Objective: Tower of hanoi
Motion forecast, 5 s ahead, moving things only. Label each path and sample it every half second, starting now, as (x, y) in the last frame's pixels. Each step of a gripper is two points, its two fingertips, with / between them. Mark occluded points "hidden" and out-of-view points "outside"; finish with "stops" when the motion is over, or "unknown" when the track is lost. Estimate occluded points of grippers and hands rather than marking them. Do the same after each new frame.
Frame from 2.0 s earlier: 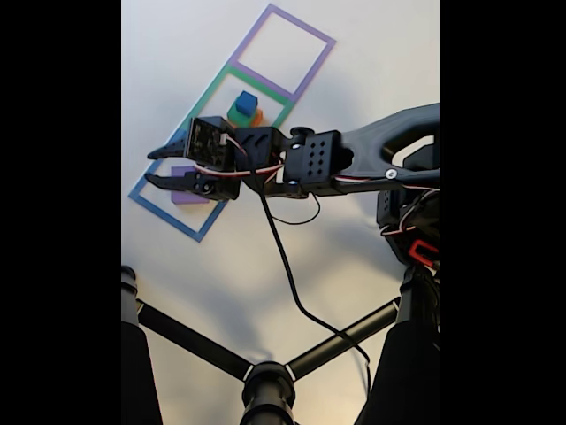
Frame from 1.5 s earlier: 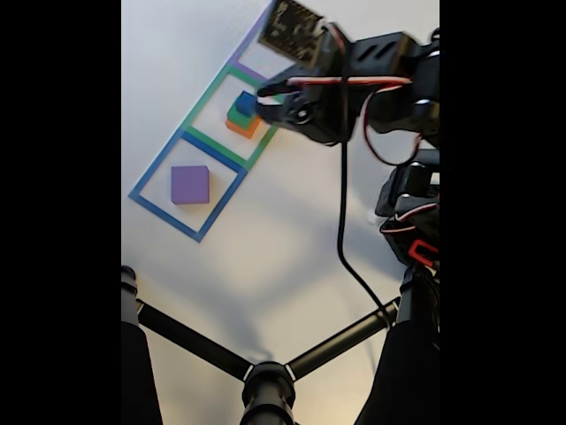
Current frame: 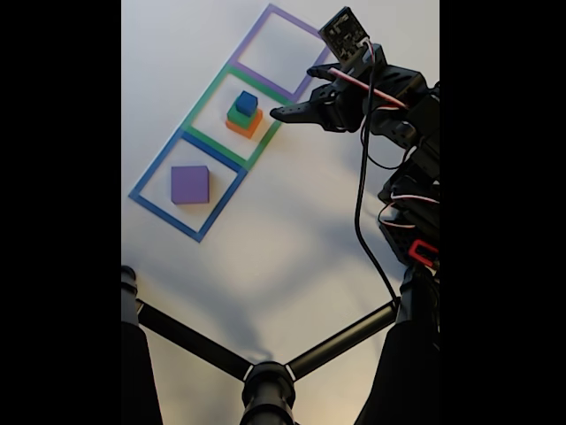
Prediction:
small blue cube: (247, 104) (247, 104) (247, 104) (247, 104) (247, 104) (247, 104) (247, 104) (247, 103) (247, 103) (247, 103) (238, 91)
black robot gripper: (271, 112)/(308, 72) (251, 126)/(285, 77) (244, 128)/(277, 79) (237, 129)/(269, 81) (230, 130)/(261, 82) (226, 127)/(255, 83) (225, 120)/(250, 83) (226, 115)/(247, 84) (230, 112)/(247, 87) (234, 109)/(248, 90) (226, 98)/(239, 78)

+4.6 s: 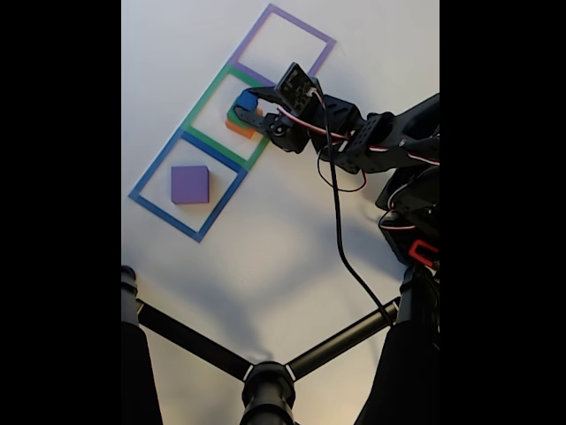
small blue cube: (247, 103) (236, 87) (235, 81) (260, 107) (235, 135) (219, 152) (203, 169) (193, 179) stops
black robot gripper: (235, 109)/(248, 90) (223, 96)/(237, 75) (222, 92)/(236, 69) (249, 124)/(259, 97) (226, 148)/(233, 125) (211, 166)/(216, 141) (196, 183)/(199, 158) (186, 194)/(188, 167) (182, 195)/(186, 167) (179, 199)/(184, 166) (173, 183)/(178, 153)

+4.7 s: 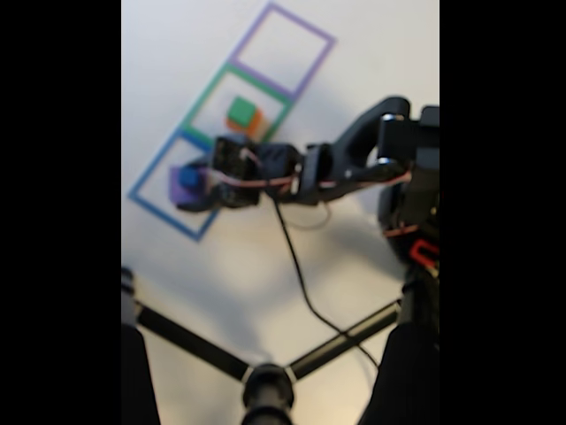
black robot gripper: (177, 205)/(184, 166) (170, 168)/(174, 144) (218, 117)/(222, 104) (305, 87)/(311, 75) (316, 95)/(333, 75) (274, 122)/(310, 75) (253, 137)/(289, 82) (245, 141)/(279, 86) (237, 142)/(269, 87) (231, 143)/(262, 89) (225, 144)/(255, 90)

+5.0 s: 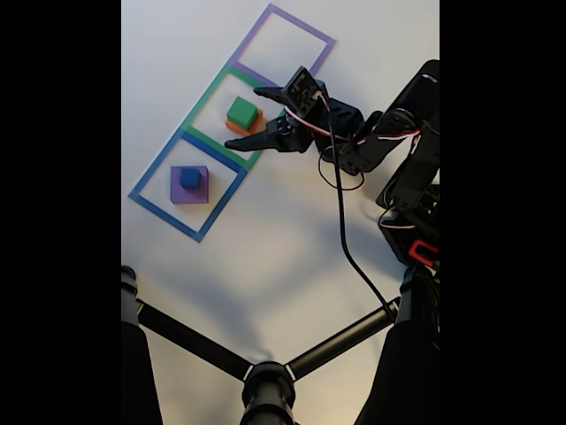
green cube: (242, 112) (242, 112) (242, 112) (244, 110) (226, 93) (258, 54) (303, 10) (342, 1) (324, 18) (311, 29) (301, 34)
black robot gripper: (225, 144)/(255, 90) (224, 138)/(250, 95) (226, 129)/(247, 97) (232, 121)/(249, 97) (216, 105)/(232, 80) (247, 68)/(265, 42) (292, 25)/(311, 1) (330, 11)/(352, 1) (310, 28)/(334, 11) (297, 36)/(322, 22) (287, 41)/(312, 27)

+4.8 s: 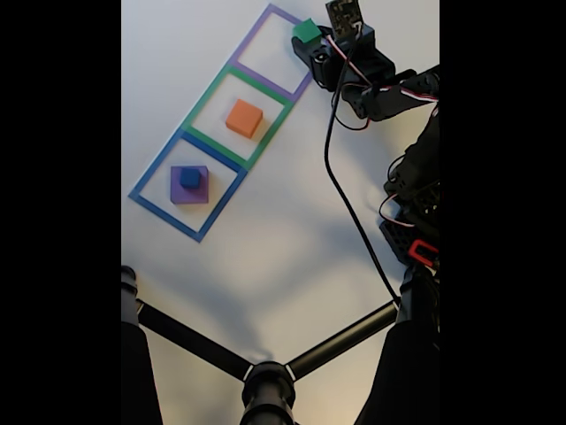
green cube: (307, 33) (292, 36) (293, 43) stops
black robot gripper: (293, 40)/(317, 27) (279, 42)/(303, 28) (279, 49)/(303, 36) (275, 53)/(303, 37) (271, 33)/(296, 19) (278, 52)/(296, 39) (288, 83)/(300, 70) (297, 114)/(304, 101) (246, 162)/(260, 122) (227, 189)/(241, 136) (216, 196)/(228, 141)

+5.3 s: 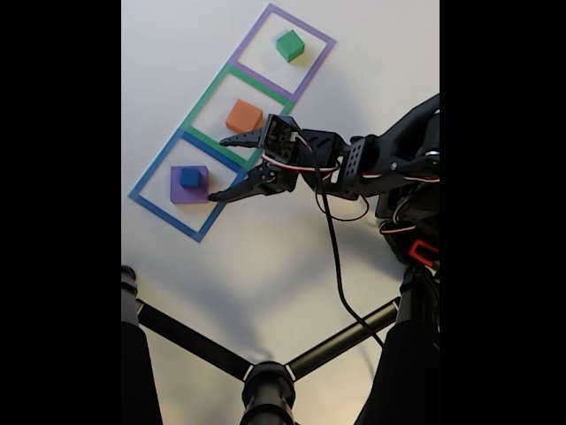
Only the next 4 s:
small blue cube: (190, 178) (190, 178) (190, 178) (190, 178) (190, 178) (189, 174) (184, 174) (182, 160) (241, 96)
black robot gripper: (210, 197)/(220, 143) (197, 205)/(206, 150) (194, 202)/(202, 155) (190, 199)/(197, 160) (187, 196)/(193, 165) (184, 186)/(190, 163) (179, 185)/(184, 164) (176, 172)/(184, 148) (234, 109)/(248, 85)

